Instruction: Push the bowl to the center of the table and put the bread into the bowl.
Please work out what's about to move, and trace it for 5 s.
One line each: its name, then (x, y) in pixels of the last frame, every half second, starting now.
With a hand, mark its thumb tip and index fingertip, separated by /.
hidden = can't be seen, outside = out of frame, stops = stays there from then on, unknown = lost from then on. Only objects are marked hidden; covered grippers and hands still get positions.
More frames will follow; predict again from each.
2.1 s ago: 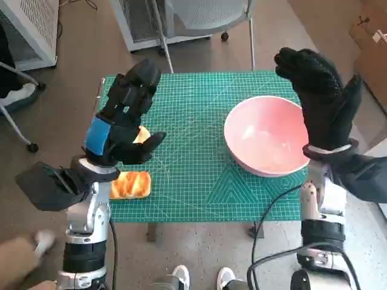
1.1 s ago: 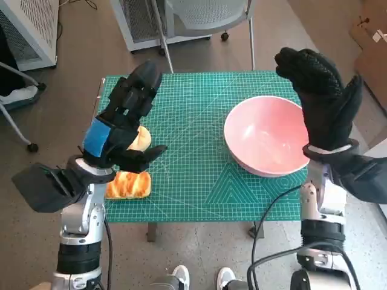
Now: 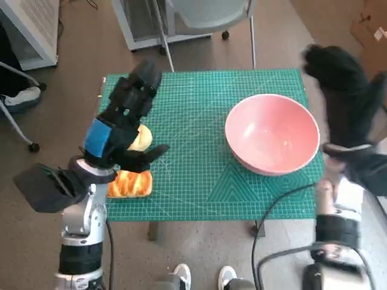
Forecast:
pink bowl: (270, 136) (270, 136) (270, 136) (262, 138) (242, 142) (222, 147) (216, 148) (211, 148) stops
left robot hand: (167, 147)/(151, 62) (167, 148)/(151, 63) (167, 149)/(150, 64) (167, 148)/(149, 64) (167, 148)/(147, 65) (166, 151)/(144, 68) (163, 152)/(141, 71) (161, 152)/(138, 74) (151, 156)/(135, 79) (135, 164)/(131, 86) (125, 182)/(126, 113)
right robot hand: (383, 74)/(311, 47) (385, 84)/(334, 63) (386, 94)/(357, 79) (350, 102)/(322, 98) (316, 103)/(290, 102) (292, 92)/(266, 93) (288, 75)/(259, 75) (290, 57)/(257, 55) (331, 55)/(279, 39) (363, 64)/(290, 34) (351, 66)/(281, 38)

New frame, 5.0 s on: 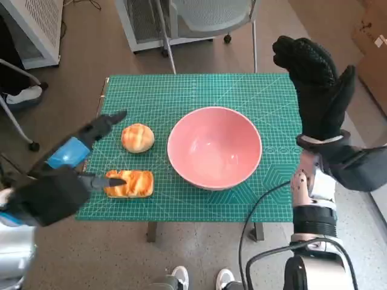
rectangular bread: (125, 185) (125, 185) (125, 185) (125, 185) (125, 185) (129, 193) (131, 174) (133, 154) (157, 139) (187, 126) (209, 122)
left robot hand: (125, 182)/(126, 113) (118, 199)/(133, 141) (121, 204)/(133, 150) (126, 204)/(131, 159) (126, 201)/(128, 166) (126, 204)/(129, 173) (127, 187)/(135, 154) (128, 170)/(141, 135) (149, 155)/(166, 120) (176, 141)/(197, 107) (197, 135)/(220, 104)
right robot hand: (351, 66)/(281, 38) (338, 68)/(271, 44) (333, 68)/(266, 45) (333, 68)/(266, 44) (335, 67)/(267, 42) (340, 68)/(271, 42) (340, 69)/(271, 43) (339, 70)/(270, 44) (343, 72)/(273, 46) (347, 74)/(277, 47) (354, 78)/(283, 49)

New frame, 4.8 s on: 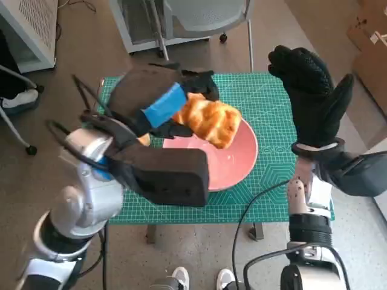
rectangular bread: (205, 118) (216, 126) (215, 133) (215, 145) (213, 150) stops
left robot hand: (192, 133)/(215, 99) (206, 137)/(226, 111) (207, 141)/(225, 119) (206, 144)/(227, 107) (197, 140)/(222, 89) (164, 133)/(179, 68) (127, 129)/(132, 61) (120, 139)/(124, 78) (126, 147)/(131, 93) (135, 152)/(141, 105) (141, 155)/(149, 116)
right robot hand: (350, 75)/(279, 48) (360, 81)/(288, 51) (366, 81)/(294, 49) (364, 79)/(292, 49) (361, 80)/(290, 49) (356, 84)/(286, 53) (358, 84)/(288, 53) (353, 80)/(284, 53) (352, 77)/(282, 52) (354, 75)/(284, 50) (357, 74)/(286, 48)

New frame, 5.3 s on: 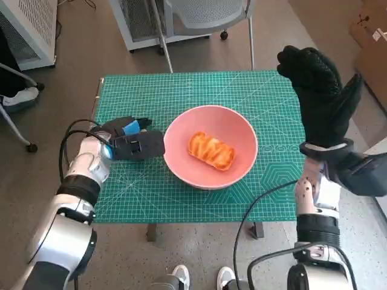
round bread bun: hidden (134, 123) (134, 101) (154, 88) (210, 108) (211, 133) (211, 132) (216, 139) (223, 145) stops
left robot hand: (141, 156)/(151, 123) (140, 139)/(150, 112) (139, 117)/(150, 95) (160, 106)/(175, 77) (209, 126)/(234, 100) (210, 150)/(232, 130) (209, 148)/(233, 125) (211, 152)/(235, 116) (209, 154)/(229, 103) (190, 134)/(192, 75) (169, 110)/(148, 43)
right robot hand: (359, 74)/(288, 48) (362, 77)/(290, 48) (363, 79)/(290, 50) (365, 79)/(292, 48) (360, 77)/(288, 49) (361, 87)/(290, 57) (364, 85)/(292, 56) (365, 85)/(293, 56) (363, 83)/(291, 53) (368, 73)/(293, 45) (375, 63)/(297, 36)

